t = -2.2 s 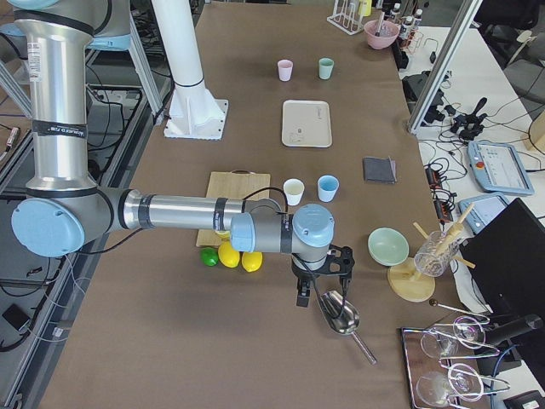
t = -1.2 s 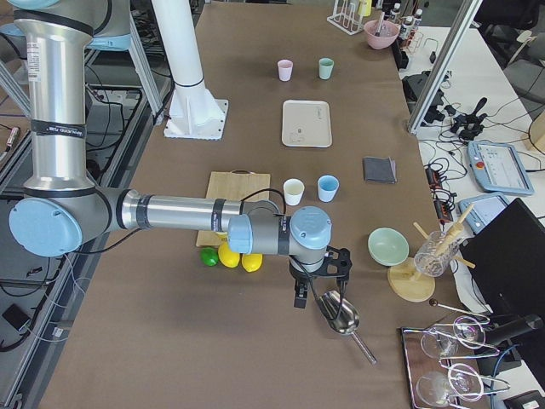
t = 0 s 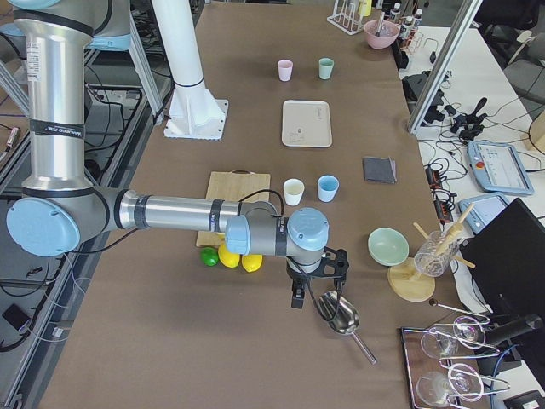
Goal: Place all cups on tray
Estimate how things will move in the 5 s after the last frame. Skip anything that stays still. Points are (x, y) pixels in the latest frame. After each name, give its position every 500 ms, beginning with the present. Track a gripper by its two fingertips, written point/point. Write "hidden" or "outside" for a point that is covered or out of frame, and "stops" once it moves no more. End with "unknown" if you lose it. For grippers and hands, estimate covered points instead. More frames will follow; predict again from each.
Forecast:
white cup: (294, 192) (294, 192) (294, 192) (294, 192) (294, 192) (294, 192) (294, 192) (294, 188) (294, 169) (295, 150) (296, 128)
robot's left gripper: outside outside outside outside outside outside outside outside outside outside/(318, 0) (311, 16)/(312, 21)
robot's right gripper: (301, 270)/(297, 300) (311, 253)/(310, 282) (315, 212)/(317, 237) (311, 190)/(312, 213) (303, 182)/(303, 203) (296, 183)/(297, 203) (291, 186)/(291, 206) (290, 194)/(291, 205) (294, 185)/(294, 185) (295, 157)/(295, 158) (296, 132)/(296, 132)

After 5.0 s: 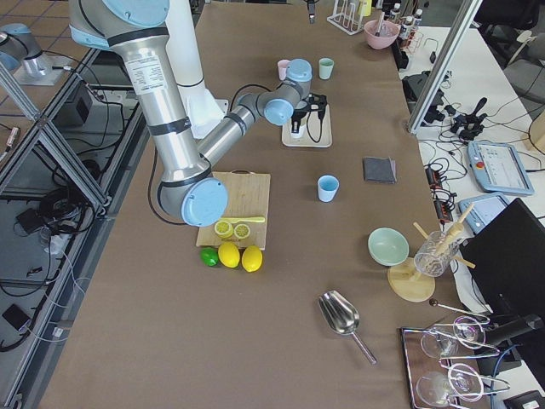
robot's left gripper: (311, 17)/(311, 22) (302, 35)/(302, 42) (298, 42)/(298, 49) (298, 42)/(298, 50) (297, 43)/(297, 50) (295, 46)/(295, 53) (287, 51)/(287, 59) (286, 58)/(285, 65) (284, 63)/(284, 64) (287, 57)/(287, 58) (298, 64)/(298, 64)
robot's right gripper: (296, 131)/(296, 131) (293, 121)/(293, 122) (295, 122)/(295, 123) (295, 125)/(295, 125) (294, 129)/(294, 130) (295, 126)/(294, 131) (297, 111)/(295, 126) (298, 106)/(296, 122) (304, 105)/(301, 122) (312, 111)/(308, 128) (321, 137)/(320, 155)

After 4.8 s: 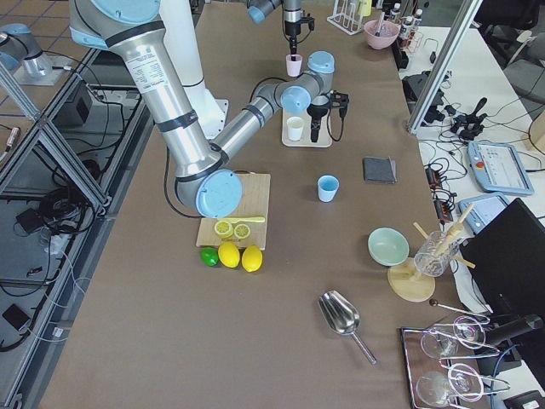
pink cup: (294, 66) (297, 72) (300, 79) (297, 81) (295, 84) (293, 88) (292, 91) (294, 95) (295, 99) stops
robot's left gripper: (293, 60)/(293, 60) (297, 69)/(297, 69) (298, 73)/(298, 73) (298, 73)/(298, 74) (293, 78)/(293, 79) (291, 83)/(291, 83) (291, 86)/(291, 86) (293, 91)/(293, 91) (294, 93)/(294, 93) (296, 95)/(296, 96) (296, 88)/(297, 96)
robot's right gripper: (316, 123)/(314, 141) (327, 154)/(328, 171) (337, 178)/(341, 195) (333, 178)/(336, 196) (330, 182)/(333, 200) (328, 183)/(331, 201) (325, 183)/(328, 202) (325, 184)/(328, 202) (324, 187)/(327, 205) (323, 189)/(326, 207) (325, 196)/(325, 200)

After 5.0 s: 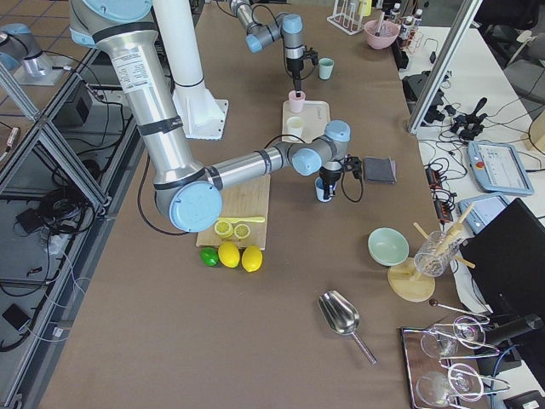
blue cup: (325, 188) (331, 169) (333, 153) (330, 141) (326, 129) (323, 126) (322, 127) stops
robot's left gripper: (296, 87)/(297, 96) (299, 80)/(300, 88) (308, 65)/(309, 73) (322, 44)/(320, 52) (330, 35)/(327, 43) (334, 34)/(331, 43) (336, 36)/(333, 45) (334, 42)/(331, 51) (331, 52)/(328, 61) (330, 58)/(328, 65) (328, 61)/(328, 62)
robot's right gripper: (325, 196)/(325, 199) (331, 184)/(332, 185) (335, 150)/(335, 151) (331, 128)/(331, 129) (326, 131)/(326, 132) (319, 131)/(319, 132) (318, 131)/(318, 132) (324, 122)/(324, 132) (335, 109)/(334, 126) (340, 105)/(338, 122) (351, 112)/(348, 131)

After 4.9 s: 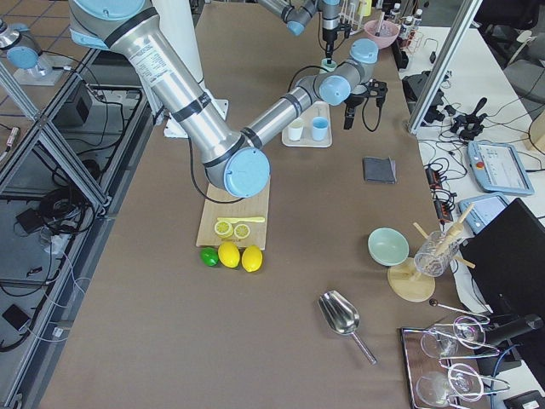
green cup: (328, 68) (326, 77) (324, 86) (322, 94) (320, 100) stops
robot's left gripper: (329, 62)/(328, 62) (333, 57)/(333, 58) (328, 72)/(328, 72) (323, 88)/(323, 88) (321, 94)/(321, 94) (321, 92)/(321, 96) (325, 75)/(326, 85) (322, 37)/(321, 46) outside/(330, 6) outside outside
robot's right gripper: (349, 109)/(346, 128) (356, 128)/(354, 148) (347, 155)/(348, 176) (341, 165)/(343, 187) (341, 166)/(343, 188) (341, 165)/(342, 187) (339, 166)/(340, 188) (328, 177)/(330, 200) (306, 224)/(308, 251) (290, 248)/(289, 277) (282, 257)/(279, 287)

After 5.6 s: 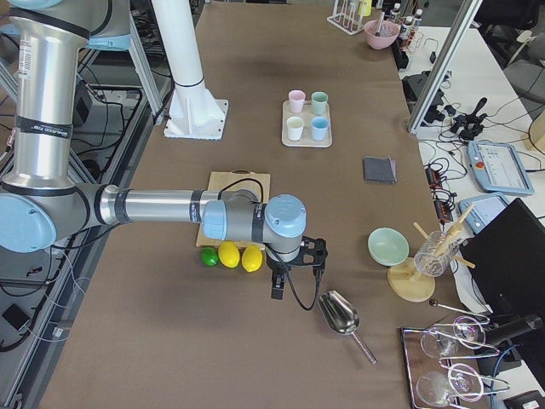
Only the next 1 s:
robot's right gripper: (282, 262)/(278, 292) (293, 255)/(290, 285) (293, 257)/(289, 287)

